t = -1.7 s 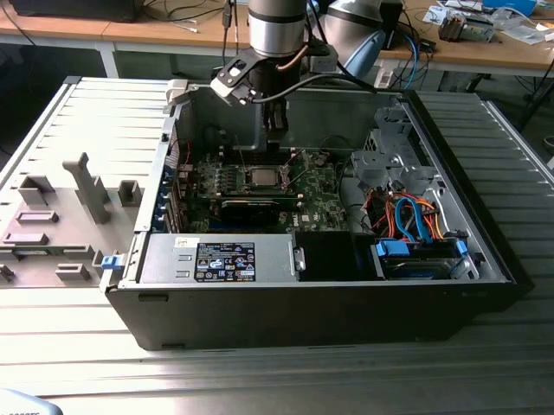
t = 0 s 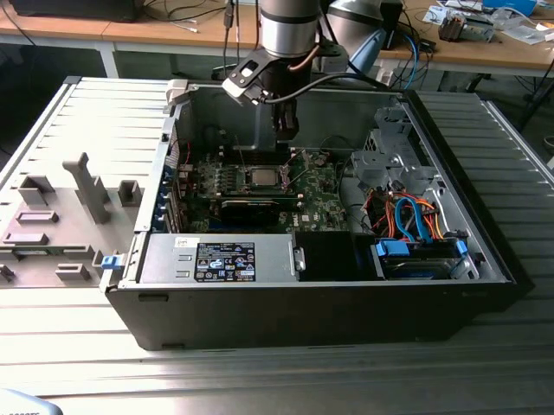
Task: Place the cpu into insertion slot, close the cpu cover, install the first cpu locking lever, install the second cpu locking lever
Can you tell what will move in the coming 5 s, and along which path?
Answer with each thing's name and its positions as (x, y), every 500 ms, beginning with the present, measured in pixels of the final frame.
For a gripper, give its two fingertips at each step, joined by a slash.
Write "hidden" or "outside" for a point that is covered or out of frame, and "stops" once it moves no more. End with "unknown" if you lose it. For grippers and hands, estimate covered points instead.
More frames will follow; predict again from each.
gripper: (281, 152)/(281, 152) (284, 152)/(284, 152) (287, 152)/(287, 152) (291, 152)/(291, 152) (293, 152)/(293, 152) (294, 152)/(294, 152) (297, 152)/(297, 152) (299, 152)/(299, 152) (301, 152)/(301, 152) stops

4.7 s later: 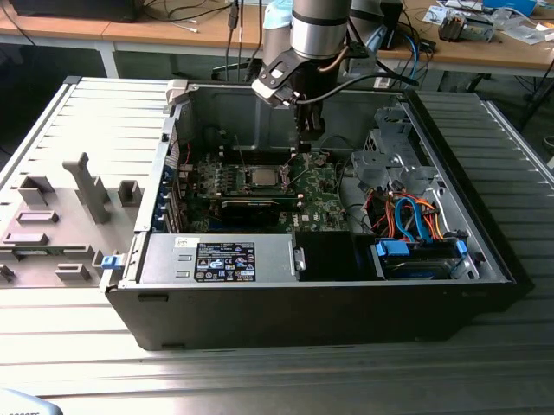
gripper: (303, 152)/(303, 152) (305, 152)/(305, 152) (306, 152)/(306, 152) (308, 152)/(308, 152) (310, 152)/(309, 152) (313, 153)/(313, 153) (316, 155)/(315, 155) (318, 158)/(318, 157) (318, 160)/(318, 160) (317, 162)/(317, 162) (313, 162)/(313, 162)

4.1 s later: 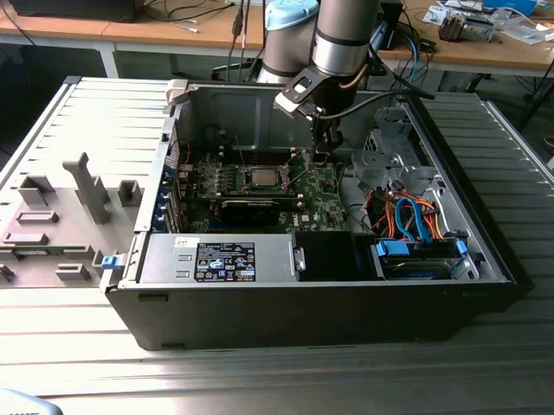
metal CPU socket cover: (297, 168) (295, 166) (293, 165) (290, 164) (288, 163) (284, 163) (280, 163) (278, 163) (275, 164) (273, 166) (271, 167)
gripper: (318, 161)/(318, 161) (316, 162)/(316, 162) (312, 162)/(312, 162) (306, 162)/(306, 162) (300, 162)/(300, 162) (293, 162)/(293, 162) (286, 162)/(286, 162) (282, 163)/(282, 162) (277, 164)/(277, 163) (274, 165)/(274, 164) (269, 166)/(269, 165)

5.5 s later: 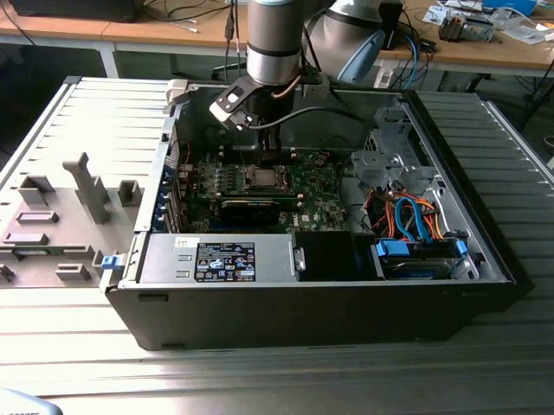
gripper: (267, 167)/(267, 167) (265, 168)/(265, 168) (264, 169)/(264, 169) (261, 171)/(261, 171) (258, 175)/(258, 175) (257, 178)/(257, 178) (262, 178)/(262, 177) (265, 173)/(265, 173) (265, 167)/(265, 167) (266, 162)/(266, 162) (266, 154)/(266, 154)

